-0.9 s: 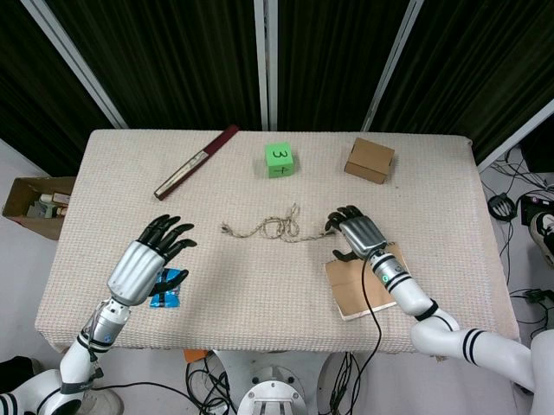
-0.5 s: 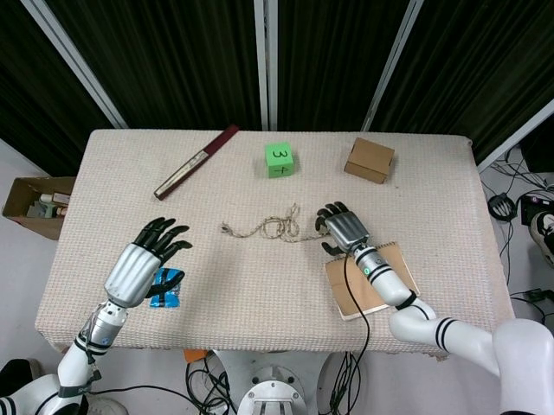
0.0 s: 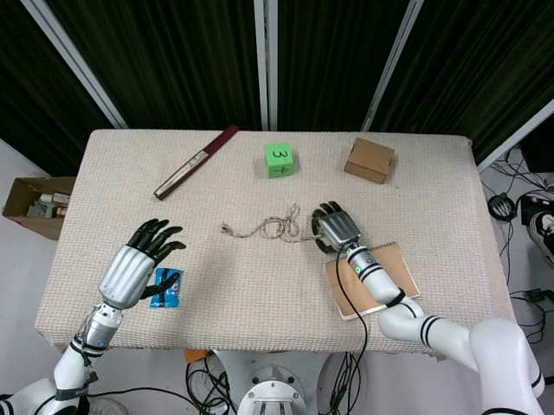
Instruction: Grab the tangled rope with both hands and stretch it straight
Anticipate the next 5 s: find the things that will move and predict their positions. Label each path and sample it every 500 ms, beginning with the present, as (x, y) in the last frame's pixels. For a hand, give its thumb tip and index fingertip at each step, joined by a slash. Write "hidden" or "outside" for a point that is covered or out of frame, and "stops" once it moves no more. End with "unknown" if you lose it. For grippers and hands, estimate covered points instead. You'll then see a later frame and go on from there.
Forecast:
beige twisted rope: (279, 227) (279, 227) (280, 225) (288, 220) (291, 220) (291, 220) (293, 220) (295, 222) (301, 224) (301, 233) (298, 230)
left robot hand: (178, 274)/(186, 246) (176, 274)/(183, 246) (177, 258)/(184, 231) (229, 235)/(236, 215) (241, 243)/(246, 229) (243, 237)/(246, 232) (241, 233)/(243, 230) (185, 224)/(186, 220) (138, 220)/(138, 216) (140, 220)/(141, 216) (141, 216)/(142, 213)
right robot hand: (317, 239)/(315, 233) (313, 238)/(313, 233) (326, 228)/(325, 224) (357, 215)/(357, 210) (364, 216)/(364, 212) (364, 216)/(365, 212) (367, 219)/(368, 214) (409, 223)/(410, 218) (450, 229)/(452, 225) (445, 236)/(447, 232) (436, 233)/(439, 229)

